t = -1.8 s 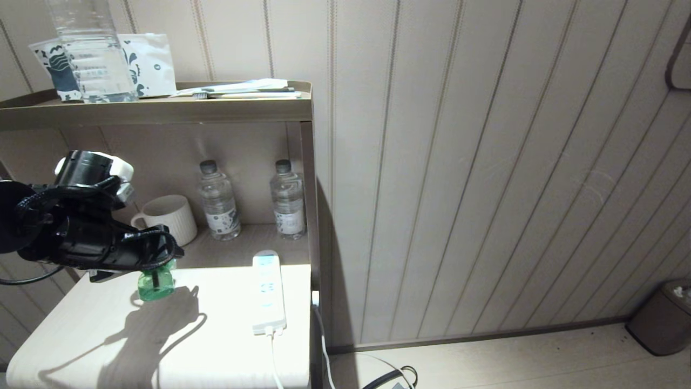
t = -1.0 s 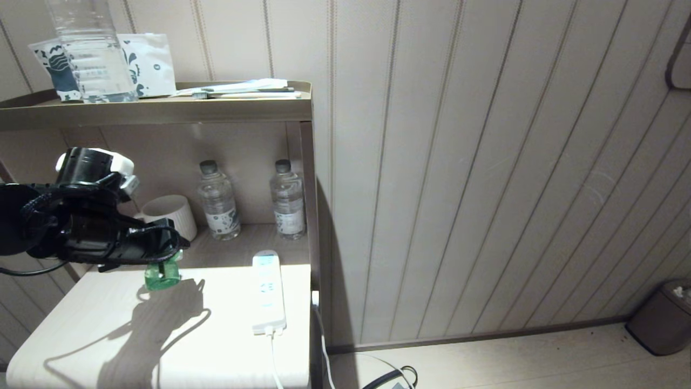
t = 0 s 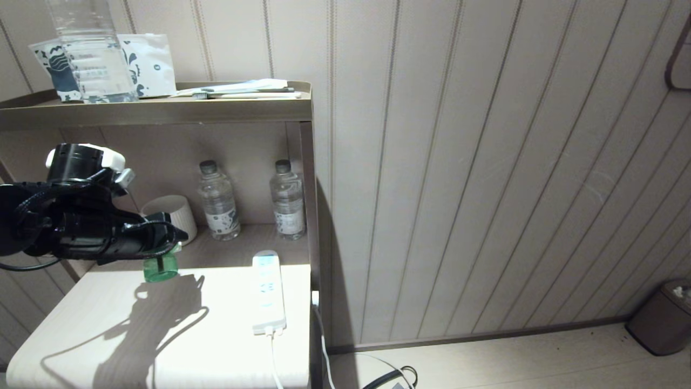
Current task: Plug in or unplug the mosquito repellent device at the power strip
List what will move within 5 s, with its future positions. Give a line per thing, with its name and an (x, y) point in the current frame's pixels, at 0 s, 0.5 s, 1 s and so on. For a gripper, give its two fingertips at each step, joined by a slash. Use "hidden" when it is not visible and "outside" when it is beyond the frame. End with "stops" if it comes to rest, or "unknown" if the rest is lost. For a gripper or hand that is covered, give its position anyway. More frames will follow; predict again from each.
green and white mosquito repellent: (159, 255) (158, 259) (149, 270) (155, 263) (161, 257) (165, 255) (163, 254) (161, 254) (154, 265) (147, 276) (144, 283)
robot's left gripper: (158, 248)/(187, 239) (159, 250)/(187, 244) (151, 257)/(180, 252) (155, 250)/(183, 244) (165, 245)/(192, 238) (167, 244)/(194, 238) (166, 244)/(193, 237) (163, 241)/(191, 234) (168, 242)/(195, 236) (156, 247)/(185, 242) (141, 262)/(172, 261)

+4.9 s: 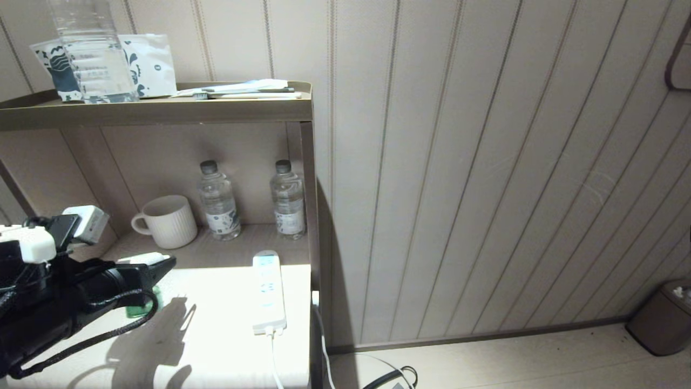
green and white mosquito repellent: (141, 284) (151, 280) (160, 276) (169, 272) (172, 267) stops
robot's left gripper: (144, 265)/(175, 263) (142, 253)/(173, 252) (156, 254)/(186, 252) (165, 257)/(194, 254) (168, 251)/(196, 248) (172, 263)/(201, 260) (173, 266)/(202, 263) (166, 264)/(208, 260) (152, 262)/(203, 256) (127, 250)/(188, 245) (100, 249)/(134, 246)

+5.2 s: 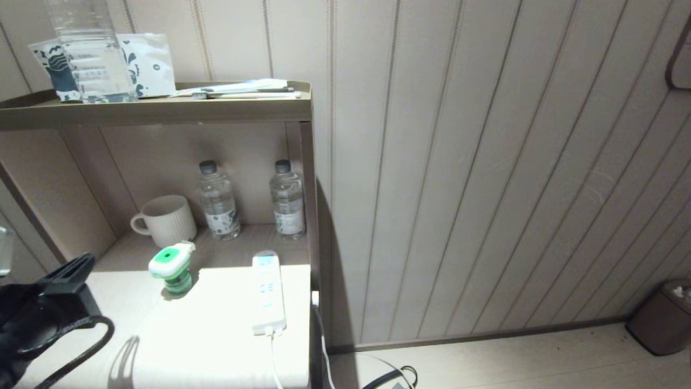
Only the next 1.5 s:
robot's left gripper: (91, 262)/(93, 262) (19, 346)/(21, 346) outside outside

